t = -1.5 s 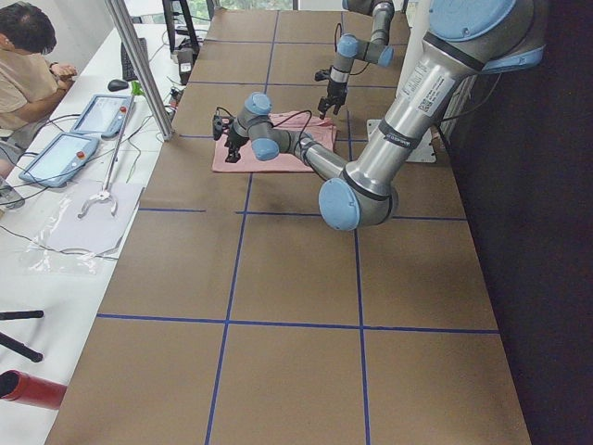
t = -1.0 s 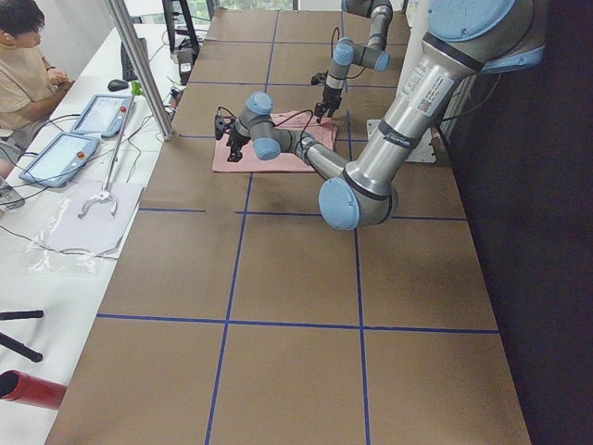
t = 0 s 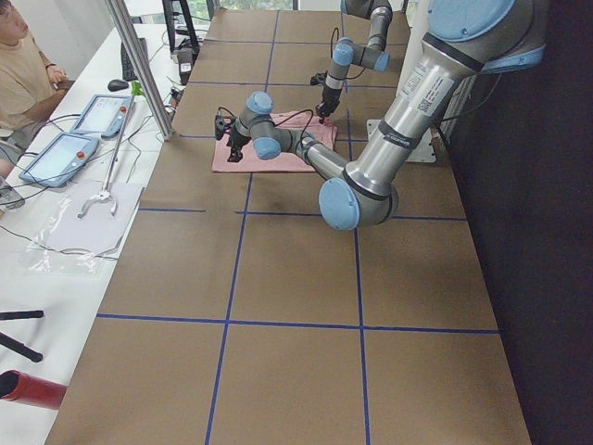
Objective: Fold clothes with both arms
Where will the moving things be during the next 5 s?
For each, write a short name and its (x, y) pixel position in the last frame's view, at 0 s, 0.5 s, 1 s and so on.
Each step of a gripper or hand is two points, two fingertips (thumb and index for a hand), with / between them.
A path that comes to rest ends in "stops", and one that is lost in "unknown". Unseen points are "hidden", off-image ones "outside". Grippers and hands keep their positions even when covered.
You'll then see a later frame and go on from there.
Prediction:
pink shirt: (274, 144) (277, 142) (280, 141) stops
human hand on the left: (65, 82)/(71, 83) (64, 81)/(70, 83) (63, 80)/(69, 82) (63, 79)/(68, 82) (63, 79)/(68, 82) (63, 79)/(68, 82) (63, 79)/(69, 83) (63, 79)/(69, 83) (62, 78)/(67, 80) (60, 77)/(62, 76) (60, 76)/(60, 74)
robot's left gripper: (230, 162)/(229, 148) (231, 160)/(230, 146) (261, 147)/(258, 133) (299, 146)/(295, 132) (330, 159)/(324, 147) (342, 163)/(335, 152) (344, 165)/(337, 155) (345, 168)/(339, 159) (347, 168)/(342, 161) (348, 165)/(347, 165) (353, 146)/(352, 146)
robot's right gripper: (321, 124)/(323, 123) (319, 122)/(319, 122) (324, 116)/(324, 116) (333, 111)/(333, 111) (333, 110)/(334, 110) (334, 111)/(334, 110) (334, 111)/(334, 111) (334, 111)/(334, 111) (334, 111)/(334, 111) (334, 111)/(334, 110) (337, 104)/(337, 103)

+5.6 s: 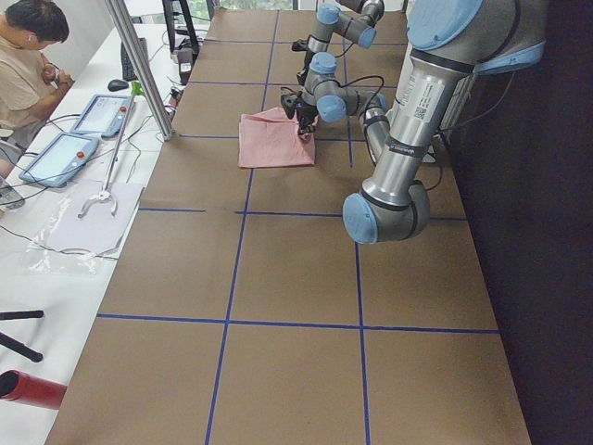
robot's left gripper: (301, 135)/(301, 134) (266, 143)/(266, 143) (253, 145)/(253, 144) (242, 154)/(242, 153) (229, 167)/(229, 152) (228, 161)/(230, 141) (210, 193)/(219, 171) (194, 238)/(211, 213) (205, 263)/(219, 235) (235, 289)/(245, 258) (241, 295)/(252, 265)
robot's right gripper: (303, 96)/(304, 96) (272, 100)/(273, 100) (260, 104)/(260, 104) (250, 111)/(252, 111) (224, 100)/(236, 98) (227, 82)/(241, 79) (236, 40)/(246, 37) (258, 25)/(262, 21) (268, 16)/(269, 10) (287, 8)/(287, 1) (291, 9)/(291, 2)

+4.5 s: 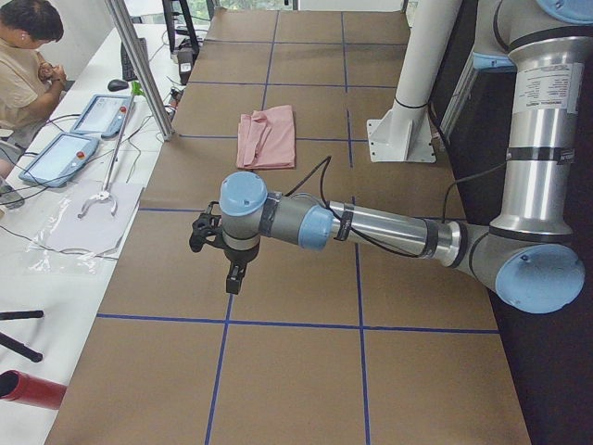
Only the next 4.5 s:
human hand on the left: (56, 70)/(54, 67) (56, 70)/(54, 68) (56, 72)/(54, 69) (60, 75)/(62, 72) (63, 78)/(69, 75) (66, 82)/(75, 79) (62, 93)/(70, 93) (61, 96)/(68, 97) (64, 89)/(72, 90) (67, 83)/(75, 83)
human hand on the right: (50, 68)/(49, 75) (51, 68)/(50, 76) (51, 69)/(50, 76) (54, 71)/(55, 77) (57, 72)/(60, 78) (60, 75)/(65, 79) (65, 79)/(71, 84) (69, 81)/(75, 86) (70, 79)/(76, 83) (71, 78)/(78, 81)
robot's left gripper: (235, 289)/(245, 258) (241, 295)/(252, 265) (245, 298)/(254, 267) (249, 301)/(257, 269) (258, 306)/(263, 274) (261, 317)/(270, 285) (261, 319)/(272, 287) (261, 317)/(271, 286) stops

